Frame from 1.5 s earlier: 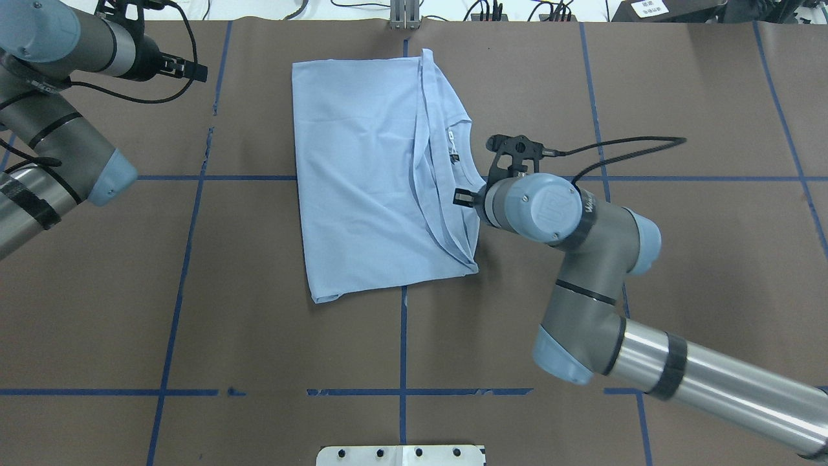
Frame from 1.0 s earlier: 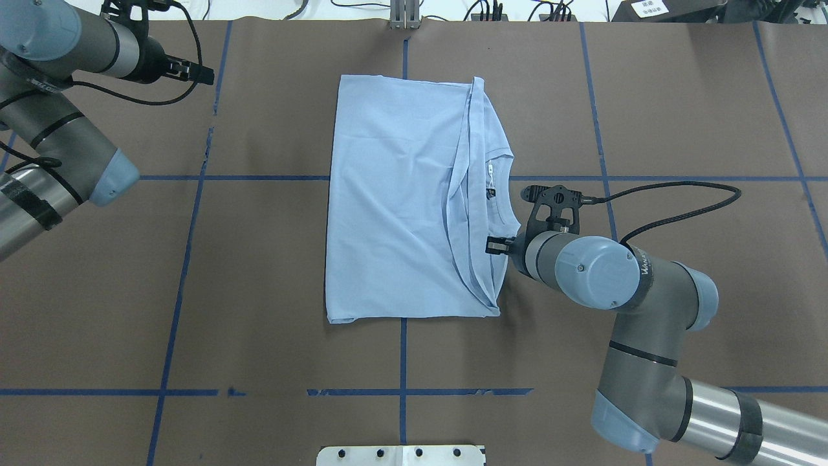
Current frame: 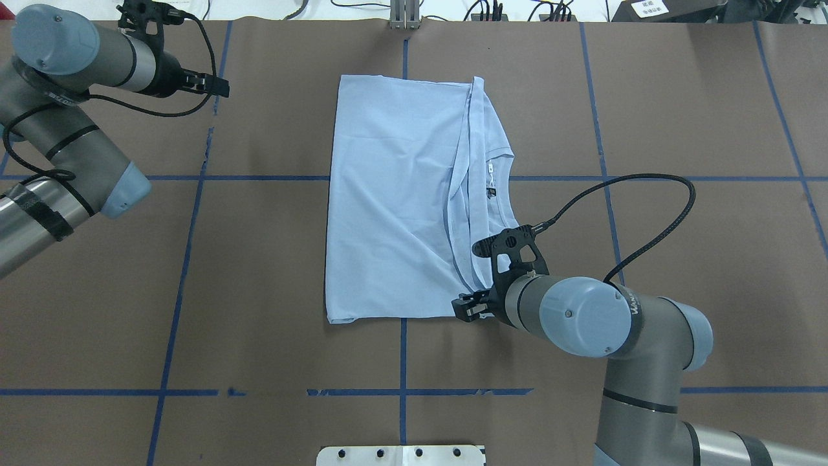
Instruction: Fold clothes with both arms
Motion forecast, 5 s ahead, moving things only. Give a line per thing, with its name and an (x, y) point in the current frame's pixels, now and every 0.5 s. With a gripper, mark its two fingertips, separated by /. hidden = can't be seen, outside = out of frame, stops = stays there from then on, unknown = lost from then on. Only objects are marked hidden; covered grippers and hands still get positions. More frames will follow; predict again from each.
light blue shirt: (414, 201) (414, 201) (414, 201) (418, 202) (427, 208) (436, 216) stops
robot's left gripper: (185, 85)/(227, 92) (186, 88)/(228, 94) (184, 89)/(226, 95) (184, 89)/(226, 96) (186, 91)/(228, 98) (184, 94)/(226, 100) (202, 110)/(243, 111) (265, 208)/(306, 199) (314, 312)/(359, 296) (338, 336)/(372, 322) (343, 336)/(377, 322)
robot's right gripper: (462, 299)/(505, 282) (472, 302)/(488, 294) (486, 295)/(488, 294) (508, 286)/(509, 285) (536, 309)/(537, 309) (521, 326)/(533, 323) (491, 310)/(538, 305) (499, 292)/(543, 303) (516, 262)/(557, 281) (521, 257)/(562, 277) (521, 257)/(562, 277)

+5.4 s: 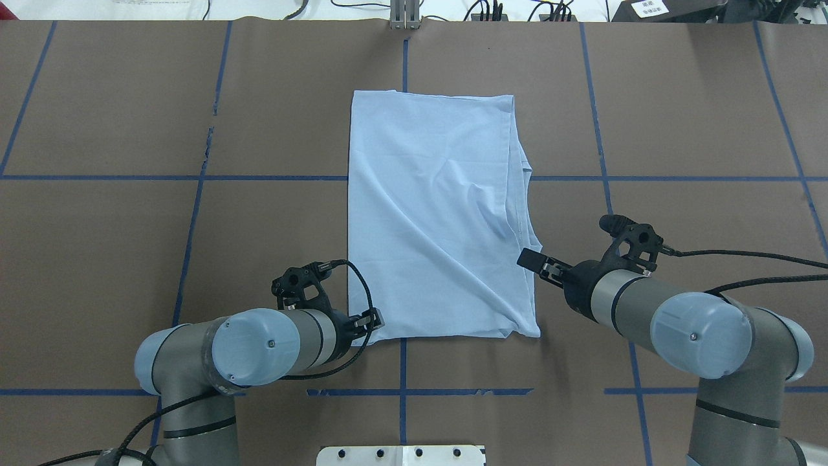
robot's left gripper: (347, 335)/(378, 323) (349, 336)/(377, 324) (349, 336)/(377, 325) (350, 336)/(377, 325) (351, 336)/(377, 325) (364, 332)/(366, 331) stops
robot's right gripper: (522, 257)/(562, 277) (521, 257)/(562, 277) (521, 257)/(562, 277) (521, 257)/(562, 277) (522, 257)/(562, 277) (522, 257)/(562, 277) (518, 257)/(557, 278) (487, 273)/(520, 296) (480, 308)/(516, 333) (480, 316)/(514, 340) (473, 303)/(506, 327)

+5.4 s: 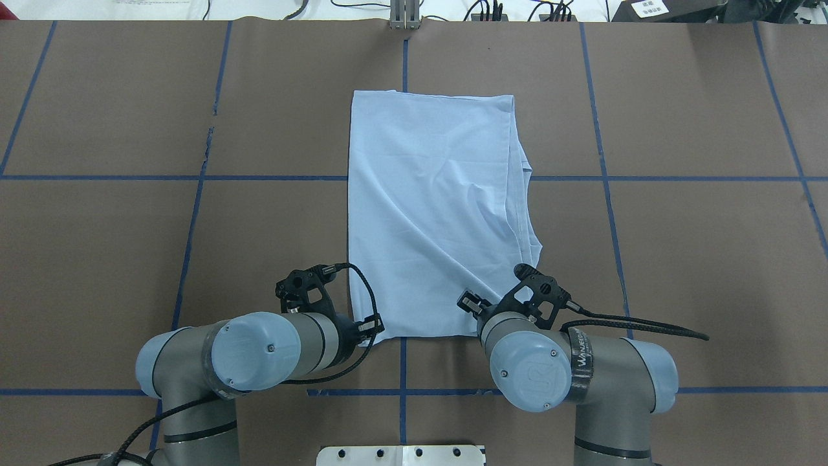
light blue shirt: (439, 217) (439, 217) (439, 217) (439, 217) (437, 216) (429, 239) (423, 267) (422, 251) (422, 248) (422, 245) (424, 241)
robot's left gripper: (368, 332)/(368, 332) (368, 333)/(369, 332) (368, 333)/(369, 333) (369, 333)/(370, 333) (365, 332)/(366, 331) (331, 353)/(332, 353) (323, 319)/(324, 319) (325, 251)/(326, 251) (331, 213)/(331, 213) (332, 202)/(333, 202) (331, 201)/(333, 201)
robot's right gripper: (474, 300)/(505, 323) (476, 300)/(507, 322) (480, 301)/(498, 315) (485, 305)/(487, 306) (481, 295)/(482, 296) (497, 326)/(499, 328) (479, 305)/(481, 306) (463, 237)/(465, 239) (452, 211)/(453, 213) (449, 200)/(450, 202) (457, 197)/(459, 199)

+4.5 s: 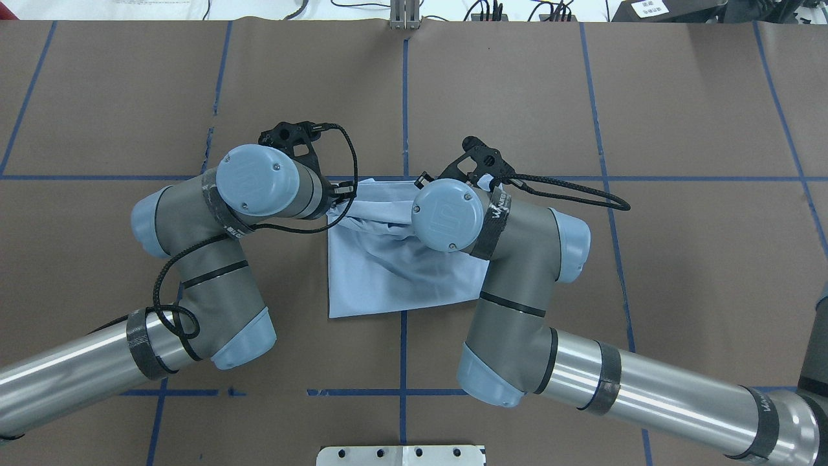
robot's left gripper: (332, 202)/(333, 202) (330, 201)/(334, 200) (305, 188)/(348, 184) (302, 185)/(349, 180) (302, 184)/(350, 179) (302, 184)/(350, 179) (308, 198)/(354, 191) (326, 225)/(371, 219) (325, 203)/(368, 197) (294, 152)/(336, 148) (288, 142)/(333, 139)
robot's right gripper: (449, 200)/(451, 201) (457, 196)/(460, 199) (427, 199)/(465, 212) (422, 236)/(470, 236) (440, 221)/(486, 216) (478, 169)/(522, 164) (488, 110)/(533, 109) (482, 101)/(528, 101) (483, 101)/(528, 102) (485, 104)/(531, 104) (491, 114)/(537, 114)

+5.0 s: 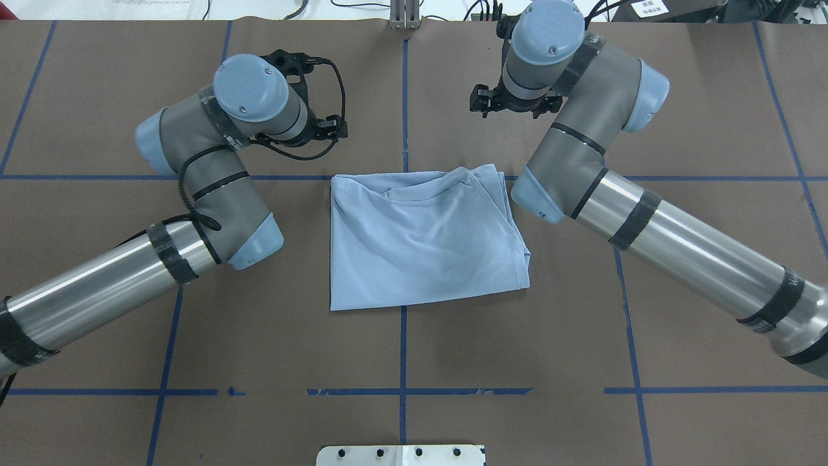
robot's left gripper: (289, 141)/(334, 138) (225, 139)/(277, 144) (42, 125)/(99, 145) outside outside outside outside outside outside outside outside
robot's right gripper: (488, 113)/(534, 114) (594, 101)/(643, 94) (787, 123)/outside outside outside outside outside outside outside stops

